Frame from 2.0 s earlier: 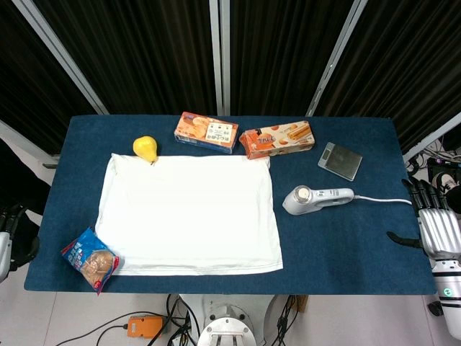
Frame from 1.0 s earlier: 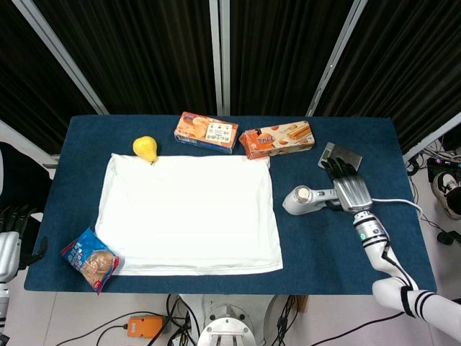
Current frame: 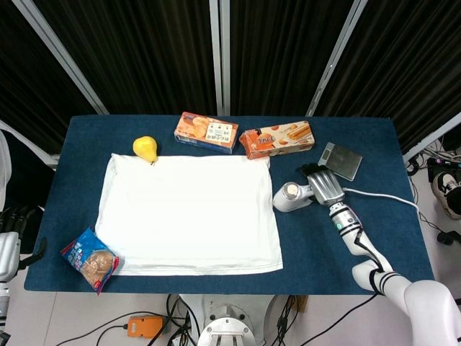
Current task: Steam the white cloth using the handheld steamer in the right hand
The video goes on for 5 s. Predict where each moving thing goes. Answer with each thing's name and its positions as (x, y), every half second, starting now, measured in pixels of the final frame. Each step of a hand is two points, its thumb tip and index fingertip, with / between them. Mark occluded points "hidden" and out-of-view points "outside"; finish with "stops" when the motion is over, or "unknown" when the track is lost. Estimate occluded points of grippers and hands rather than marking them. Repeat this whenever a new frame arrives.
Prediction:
white handheld steamer: (305, 195) (299, 195) (274, 192) (238, 193) (225, 204) (221, 224) (224, 220) (225, 218) (233, 234) (241, 226) (244, 213)
left robot hand: (45, 238)/(35, 209) (47, 236)/(38, 209) (46, 236)/(37, 209) (44, 238)/(35, 210) (44, 239)/(35, 211) (48, 237)/(39, 209) (50, 236)/(41, 209) (50, 236)/(42, 209) (53, 235)/(46, 208) (68, 235)/(63, 208) (114, 237)/(117, 210)
right robot hand: (308, 196)/(299, 169) (303, 196)/(298, 177) (279, 194)/(274, 174) (241, 195)/(236, 175) (228, 204)/(220, 186) (224, 220)/(215, 206) (226, 217)/(217, 202) (227, 215)/(219, 201) (234, 231)/(225, 218) (242, 221)/(234, 209) (246, 209)/(239, 196)

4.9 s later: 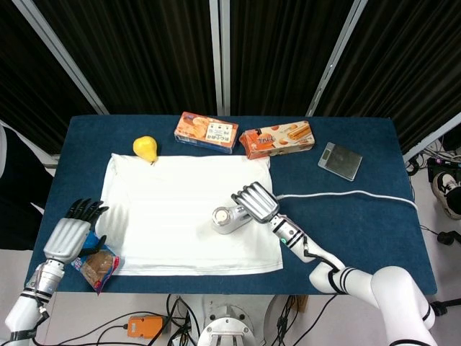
white handheld steamer: (239, 213) (264, 209) (265, 197) (244, 198) (246, 196) (257, 192) (250, 194) (248, 204) (249, 215) (261, 227) (292, 211)
left robot hand: (105, 236)/(108, 208) (148, 242)/(154, 218) (157, 248)/(163, 225) (157, 250)/(163, 228) (158, 251)/(164, 229) (159, 251)/(166, 229) (160, 251)/(166, 228) (160, 251)/(166, 228) (160, 251)/(166, 228) (159, 249)/(165, 227) (152, 241)/(157, 217)
right robot hand: (241, 210)/(233, 197) (267, 208)/(261, 192) (270, 197)/(263, 179) (248, 196)/(241, 181) (251, 198)/(247, 180) (263, 194)/(259, 175) (257, 191)/(250, 174) (254, 201)/(247, 184) (255, 212)/(246, 197) (266, 223)/(257, 208) (301, 208)/(294, 191)

